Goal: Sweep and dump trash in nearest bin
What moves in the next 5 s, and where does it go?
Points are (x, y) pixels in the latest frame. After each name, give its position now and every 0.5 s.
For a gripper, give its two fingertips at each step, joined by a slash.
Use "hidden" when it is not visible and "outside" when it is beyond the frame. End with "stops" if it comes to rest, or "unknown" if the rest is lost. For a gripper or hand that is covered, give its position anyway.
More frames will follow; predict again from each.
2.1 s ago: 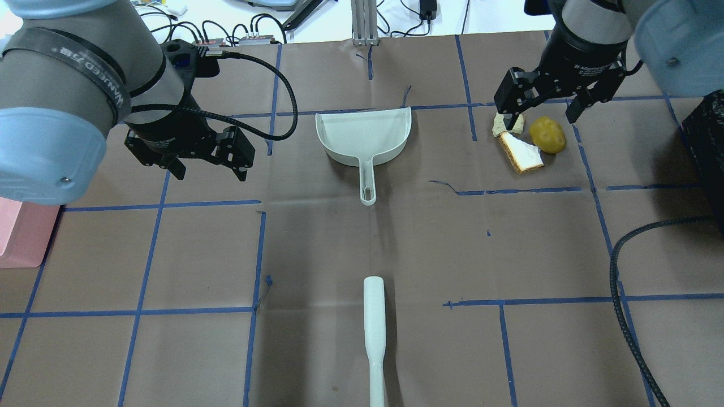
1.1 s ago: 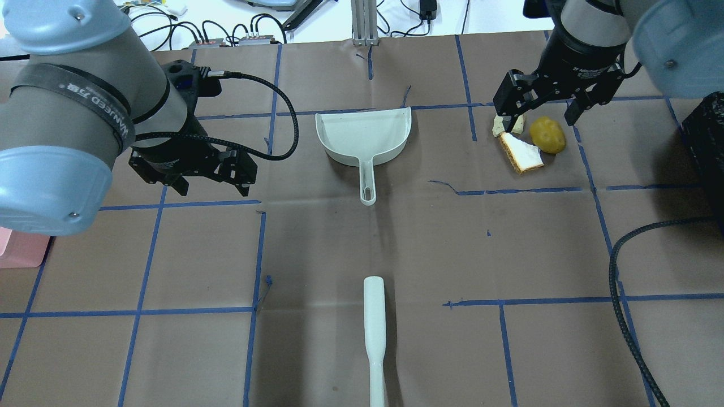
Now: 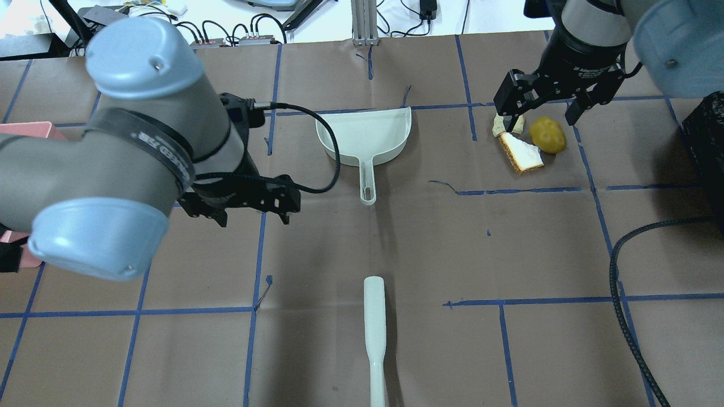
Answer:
robot's left gripper: (225, 220)/(282, 217) (275, 277)/(332, 277) (312, 329)/(368, 327) (333, 373)/(387, 368) (340, 381)/(393, 379) (354, 375)/(406, 375) (357, 380)/(408, 382) (357, 387)/(403, 386) (359, 395)/(395, 394) (357, 400)/(388, 399) (363, 397)/(388, 397)

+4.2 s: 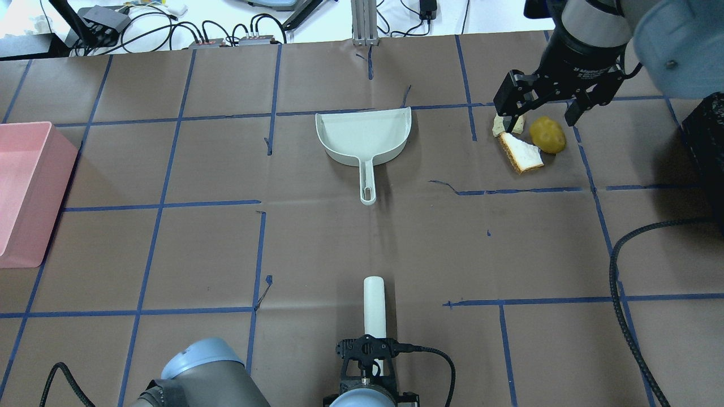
white hand brush: (376, 345) (376, 345) (376, 345) (374, 335) (355, 294) (298, 248) (222, 185) (197, 166) (191, 162) stops
robot's left gripper: (356, 399)/(391, 398) (359, 399)/(388, 398) (367, 397)/(385, 396) (369, 392)/(383, 392) (353, 348)/(369, 349) (287, 289)/(303, 289) (197, 219)/(214, 219) (167, 202)/(183, 202) stops
robot's right gripper: (508, 129)/(564, 124) (508, 129)/(564, 124) (508, 129)/(564, 124) (508, 129)/(564, 124) (508, 126)/(565, 120) (504, 127)/(561, 121) (493, 130)/(549, 124) (463, 135)/(516, 129) (421, 144)/(472, 138) (380, 154)/(427, 149) (348, 160)/(393, 156)

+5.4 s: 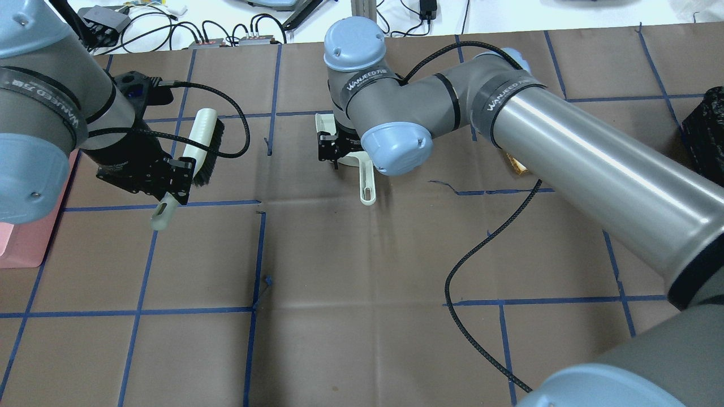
white hand brush: (193, 164) (193, 164) (193, 164) (192, 162) (191, 161) (191, 160) (191, 157) (193, 160) (195, 165) (200, 168) (211, 166)
pale green dustpan: (364, 142) (364, 142) (364, 142) (364, 142) (364, 142) (365, 142) (367, 136) (378, 118) (405, 108) (470, 109) (554, 114)
robot's left gripper: (170, 200)/(185, 200) (170, 201)/(185, 200) (171, 202)/(186, 201) (171, 200)/(186, 200) (169, 197)/(184, 197) (170, 196)/(185, 196) (169, 195)/(185, 195) (172, 198)/(187, 197) (173, 202)/(188, 202) (175, 206)/(190, 205) (184, 205)/(199, 205)
robot's right gripper: (338, 165)/(382, 162) (339, 176)/(380, 171) (340, 181)/(380, 177) (342, 180)/(382, 176) (349, 179)/(386, 175) (359, 179)/(377, 177) (365, 171)/(379, 170) (381, 151)/(395, 149) (425, 138)/(440, 134) (508, 138)/(520, 129) (624, 137)/(631, 126)

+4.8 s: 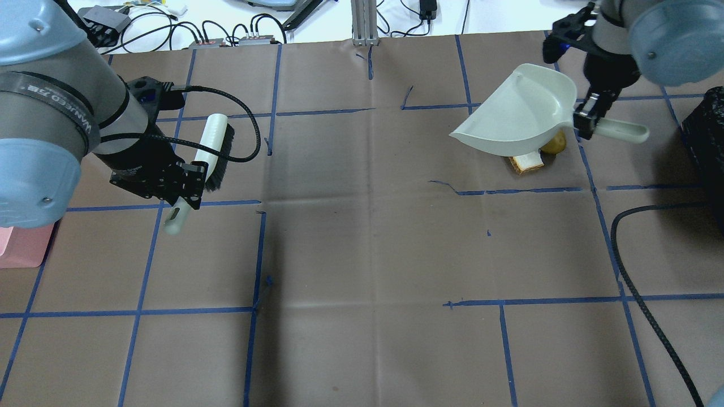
white hand brush: (205, 167) (221, 165) (274, 157) (354, 145) (420, 136) (466, 136) (483, 141) (492, 148) (515, 157) (555, 165) (595, 168)
pale green dustpan: (526, 113) (599, 115) (637, 119) (650, 123) (637, 122) (621, 121) (608, 123) (602, 126) (600, 128) stops
white bread slice: (521, 154) (521, 154) (521, 154) (521, 154) (521, 154) (521, 154) hidden hidden hidden hidden (588, 161)
small bread chunk: hidden (508, 124) (508, 124) (508, 124) (508, 124) hidden hidden hidden hidden (541, 111) (542, 110)
robot's left gripper: (182, 205)/(197, 205) (193, 204)/(208, 203) (261, 191)/(275, 192) (337, 179)/(349, 181) (401, 164)/(414, 167) (458, 166)/(470, 169) (479, 180)/(491, 182) (489, 185)/(501, 186) (515, 199)/(527, 199) (557, 205)/(570, 204) (602, 210)/(617, 207)
robot's right gripper: (579, 138)/(588, 127) (685, 132)/(688, 118) outside outside (712, 110)/(707, 98) (690, 110)/(685, 98) (672, 111)/(667, 99) (664, 115)/(660, 103) (662, 119)/(657, 108) stops

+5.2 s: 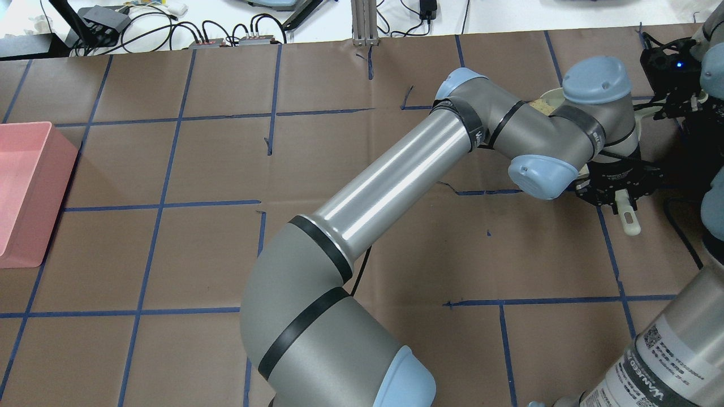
white hand brush: (611, 170) (591, 152) (541, 133) (519, 127) (513, 127) (536, 131) (574, 135) (557, 120) (520, 124) (478, 141) (436, 175)
small bread chunk: (543, 110) hidden hidden hidden hidden hidden hidden hidden hidden hidden (584, 108)
robot's left gripper: (614, 210)/(629, 207) (593, 190)/(608, 187) (541, 166)/(554, 164) (509, 162)/(522, 162) (511, 164)/(523, 164) (533, 171)/(545, 169) (580, 177)/(594, 174) (560, 159)/(573, 156) (521, 159)/(535, 157) (471, 176)/(485, 174) (430, 220)/(444, 218)
robot's right gripper: (657, 119)/(653, 108) (655, 119)/(651, 108) (653, 121)/(648, 109) (652, 121)/(648, 110) (650, 122)/(646, 111) (648, 123)/(644, 112) (648, 124)/(644, 112) (642, 126)/(638, 115) (643, 125)/(640, 114) (648, 124)/(644, 112) (651, 120)/(647, 109)

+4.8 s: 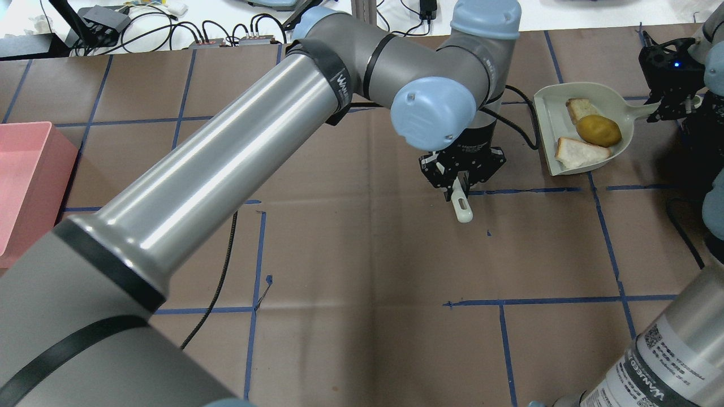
white hand brush: (453, 151) (410, 215) (379, 288) (379, 295) (379, 302) (373, 311) (369, 320) stops
pale green dustpan: (586, 125) (589, 120) (591, 112) (609, 106) (628, 100) (690, 110) (713, 98) hidden hidden hidden hidden
white bread slice: (580, 153) (581, 147) (582, 139) (597, 136) (615, 133) (691, 146) hidden hidden hidden hidden hidden
small bread chunk: (583, 111) (585, 104) (585, 95) (600, 89) (617, 83) (689, 91) hidden hidden hidden hidden hidden
yellow potato: (598, 130) (601, 124) (602, 115) (619, 111) (637, 107) (712, 115) hidden hidden hidden hidden hidden
robot's left gripper: (447, 200)/(460, 198) (401, 260)/(415, 259) (368, 329)/(382, 328) (374, 337)/(389, 338) (370, 342)/(384, 343) (365, 351)/(379, 352) (360, 361)/(374, 361) (361, 359)/(374, 359) (354, 355)/(379, 355) (348, 342)/(390, 342) (332, 283)/(381, 286)
robot's right gripper: (650, 122)/(646, 111) (654, 116)/(651, 104) (657, 106)/(653, 94) (661, 99)/(657, 86) (705, 100)/(700, 86) outside outside outside outside outside outside

